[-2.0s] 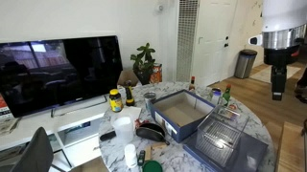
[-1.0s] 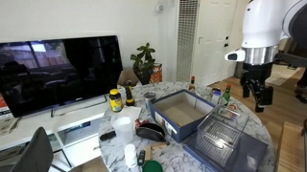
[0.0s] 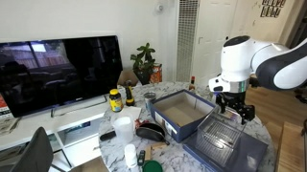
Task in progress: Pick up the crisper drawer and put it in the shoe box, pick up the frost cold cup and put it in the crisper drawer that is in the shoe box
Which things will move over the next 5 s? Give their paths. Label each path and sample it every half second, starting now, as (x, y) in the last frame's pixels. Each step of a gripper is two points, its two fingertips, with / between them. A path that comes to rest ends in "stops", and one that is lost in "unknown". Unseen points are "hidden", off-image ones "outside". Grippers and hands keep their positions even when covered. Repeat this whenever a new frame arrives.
clear plastic crisper drawer: (221, 136) (221, 136) (221, 136) (223, 136) (225, 135) (226, 134) (219, 119) (212, 104) (205, 96) (198, 97) (191, 98)
gripper: (223, 113)/(242, 123) (215, 110)/(233, 120) (207, 111)/(223, 121) (206, 118)/(215, 125) (208, 121)/(210, 122) (214, 118)/(215, 119) (216, 92)/(217, 93) (195, 78)/(196, 78) (193, 79)/(194, 79) (180, 83)/(181, 83) (176, 84)/(176, 84)

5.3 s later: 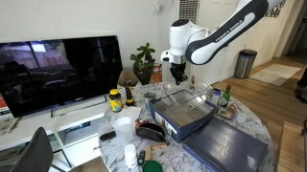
clear plastic crisper drawer: (187, 98) (185, 106) (184, 113) stops
gripper: (178, 84)/(178, 84) (177, 92)/(178, 93) (175, 92)/(178, 95) (181, 77)/(186, 86) (209, 82)/(213, 92) (233, 99)/(233, 107) (235, 104)/(233, 112) (235, 105)/(231, 112) (229, 103)/(222, 108) (212, 94)/(205, 99) (199, 93)/(192, 99)

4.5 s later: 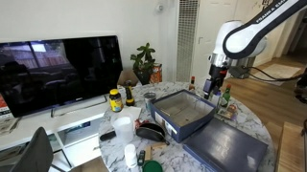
frosted plastic cup: (124, 130) (124, 130) (124, 130) (124, 130) (124, 130) (124, 130) (124, 130) (124, 130) (125, 129) (126, 127) (137, 113)
gripper: (214, 95)/(206, 99) (199, 93)/(192, 99) (192, 93)/(187, 100) (161, 101)/(160, 111) (148, 111)/(148, 124) (139, 113)/(143, 126) (133, 116)/(140, 128) (127, 117)/(133, 129) (127, 122)/(132, 131) (130, 126)/(130, 127) (128, 120)/(128, 120)

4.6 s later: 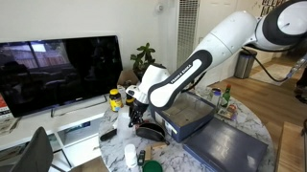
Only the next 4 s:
frosted plastic cup: (126, 127) (139, 110) (153, 93) (170, 85) (184, 96) (183, 105) (180, 108) stops
gripper: (130, 126)/(130, 127) (127, 117)/(127, 117) (140, 90)/(140, 90) (172, 84)/(172, 84) (184, 99)/(184, 99) (182, 107)/(182, 107) (180, 110)/(179, 114) (175, 90)/(169, 98) (180, 76)/(173, 83)

